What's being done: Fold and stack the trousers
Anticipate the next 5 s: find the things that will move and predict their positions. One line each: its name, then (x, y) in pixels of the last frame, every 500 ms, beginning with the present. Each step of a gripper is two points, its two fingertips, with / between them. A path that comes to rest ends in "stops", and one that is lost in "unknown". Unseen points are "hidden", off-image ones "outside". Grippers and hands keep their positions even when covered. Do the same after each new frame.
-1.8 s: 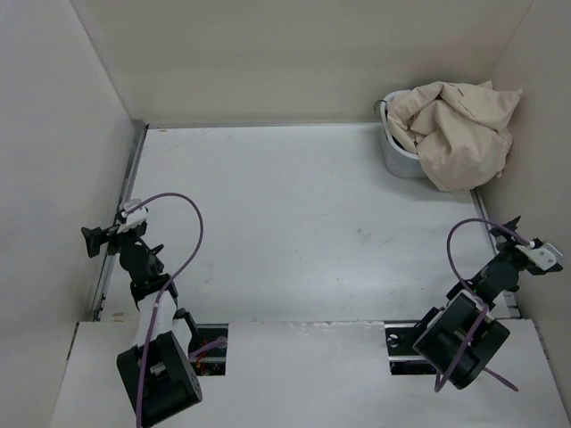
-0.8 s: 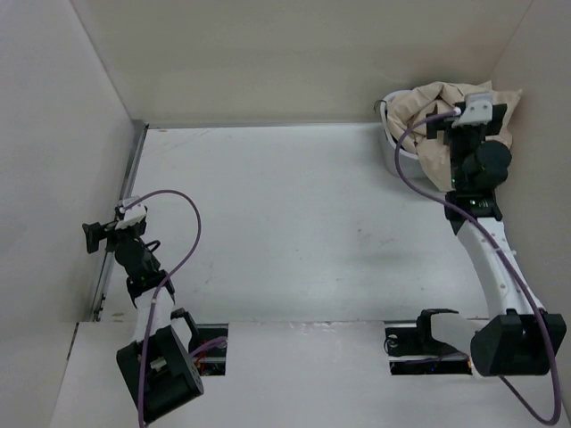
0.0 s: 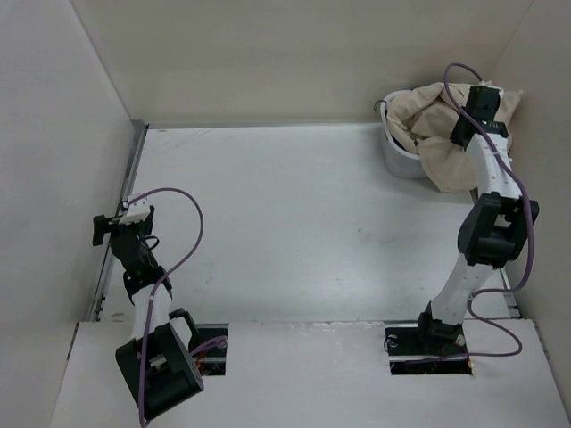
beige trousers: (457, 132) (404, 86) (280, 180) (262, 220) (266, 223) (263, 222) (264, 220) (288, 215) (307, 213) (320, 214) (319, 213)
robot's left gripper: (94, 218)/(127, 212) (94, 218)/(127, 212) (84, 196)/(122, 189) (115, 149)/(154, 157) (231, 236)/(244, 259) (227, 258)/(232, 267) (183, 197)/(188, 200) (189, 175)/(204, 194) (208, 251)/(211, 270) (199, 250)/(201, 258) (187, 216)/(190, 222)
robot's right gripper: (463, 139)/(465, 140) (426, 57)/(426, 57) (348, 24)/(348, 24) (309, 141)/(337, 128) (336, 209)/(365, 207) (335, 205)/(349, 211) (380, 193)/(380, 193) (412, 193)/(412, 193) (442, 184)/(442, 184) (445, 184)/(445, 184) (437, 184)/(437, 184)

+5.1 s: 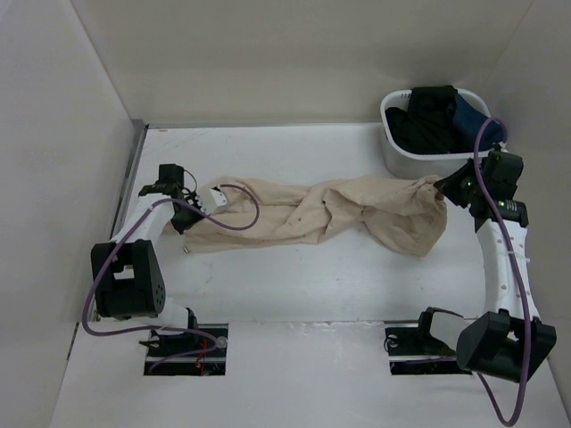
beige trousers: (318, 213) (288, 189) (282, 170) (282, 197) (283, 209) (286, 210) stops
robot's left gripper: (190, 226)/(191, 228) (156, 150)/(158, 152) (94, 131)/(96, 132) (93, 167)/(96, 169) (121, 188)/(136, 202) (134, 244)/(143, 262) (122, 244)/(123, 246) (115, 238)/(116, 239) (120, 239)/(123, 242) (129, 239)/(139, 252) (135, 229)/(142, 242)
robot's right gripper: (436, 183)/(436, 183) (416, 129)/(416, 129) (452, 153)/(452, 153) (456, 201)/(456, 201) (445, 209)/(445, 209) (441, 206)/(444, 210) (438, 218)/(445, 241) (453, 211)/(445, 236) (453, 216)/(439, 239) (446, 223)/(446, 223) (450, 219)/(450, 219)

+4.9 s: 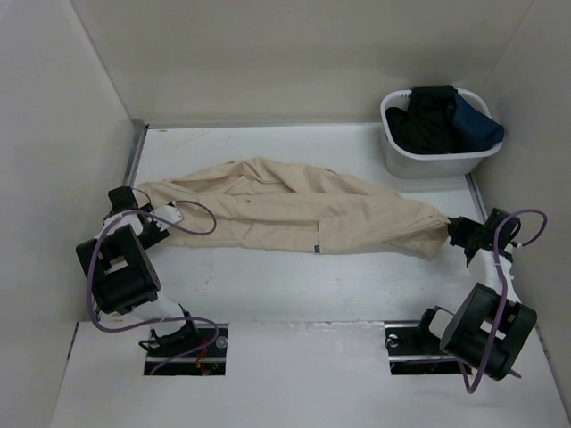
beige trousers: (287, 210) (293, 191) (293, 203) (301, 231) (299, 240) (298, 243) (298, 243) (293, 240) (289, 230) (289, 236) (289, 238)
robot's left gripper: (134, 230)/(143, 245) (133, 216)/(134, 217) (110, 220)/(112, 221) (116, 268)/(118, 270) (86, 250)/(101, 265) (145, 182)/(162, 191) (185, 159)/(200, 169) (191, 176)/(193, 178) (153, 116)/(157, 119) (161, 201)/(167, 208) (149, 170)/(165, 178)
robot's right gripper: (449, 219)/(449, 219) (450, 162)/(450, 162) (445, 212)/(445, 212) (448, 264)/(448, 264) (480, 249)/(483, 271) (419, 218)/(428, 236) (432, 200)/(445, 221) (429, 206)/(437, 226) (430, 214)/(430, 214) (453, 201)/(453, 201) (445, 199)/(445, 199)

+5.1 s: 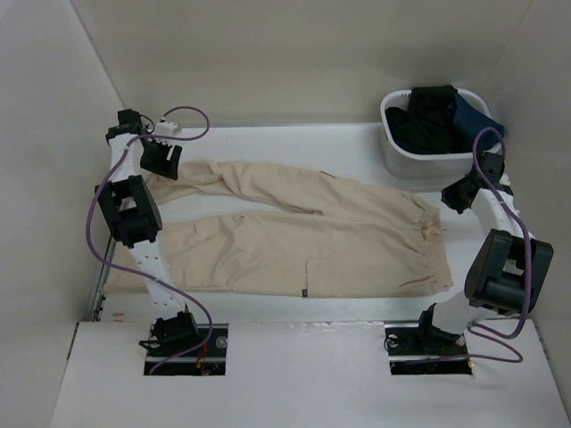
robot's left gripper: (160, 172)/(177, 178) (144, 168)/(164, 174) (166, 166)/(168, 167) (169, 159)/(171, 162) (144, 186)/(154, 197) (151, 195)/(166, 199) (154, 212)/(157, 213) (149, 175)/(151, 176) (151, 146)/(153, 148) (126, 116)/(129, 118) (117, 125)/(119, 127)
robot's right gripper: (443, 199)/(443, 199) (437, 200)/(437, 200) (440, 198)/(440, 198) (435, 206)/(435, 206) (429, 200)/(429, 200) (424, 202)/(424, 202) (430, 194)/(430, 194) (417, 193)/(427, 207) (420, 199)/(432, 215) (427, 215)/(427, 215) (451, 180)/(451, 180)

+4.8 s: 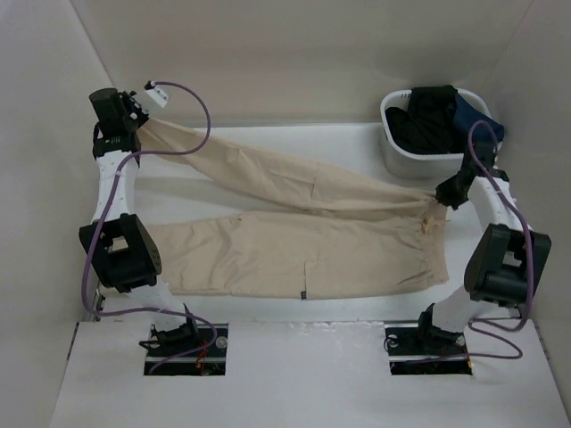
beige trousers: (285, 228) (281, 232) (290, 245) (299, 251) (302, 251) (301, 253) (301, 254) (301, 254) (299, 254) (292, 251) (285, 251)
robot's left gripper: (121, 109)/(123, 111) (110, 133)/(113, 135) (109, 224)/(111, 226) (126, 267)/(129, 269) (123, 274)/(126, 276) (110, 273)/(129, 293) (149, 296)/(154, 301) (132, 290)/(145, 307) (131, 293)/(133, 295) (121, 187)/(123, 189) (122, 262)/(123, 264)
robot's right gripper: (440, 201)/(440, 201) (456, 182)/(456, 182) (466, 212)/(466, 212) (467, 239)/(471, 259) (419, 225)/(421, 228) (433, 258)/(436, 268) (436, 254)/(439, 267) (437, 252)/(440, 266) (437, 252)/(439, 266) (440, 253)/(441, 268) (438, 256)/(439, 271)

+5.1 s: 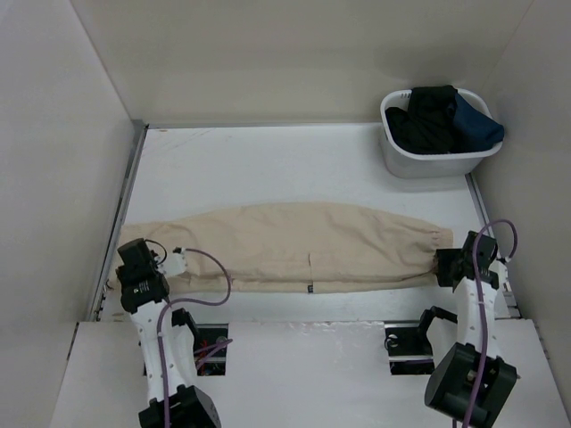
beige trousers: (284, 251) (284, 250) (287, 250) (287, 250) (287, 250) (289, 249) (285, 246) (285, 246) (286, 245) (301, 246) (308, 246)
robot's left gripper: (120, 271)/(121, 274) (129, 277)/(132, 299) (136, 245)/(147, 256) (155, 248)/(164, 257) (145, 243)/(155, 251) (165, 257)/(166, 258) (144, 219)/(145, 222) (124, 227)/(135, 240) (118, 248)/(130, 257) (154, 239)/(165, 245) (181, 236)/(189, 240)
robot's right gripper: (437, 256)/(438, 272) (434, 251)/(438, 276) (441, 251)/(442, 256) (441, 250)/(442, 255) (441, 250)/(442, 255) (442, 244)/(443, 257) (442, 241)/(443, 256) (440, 233)/(444, 254) (442, 244)/(442, 245) (478, 210)/(479, 211) (345, 195)/(346, 195)

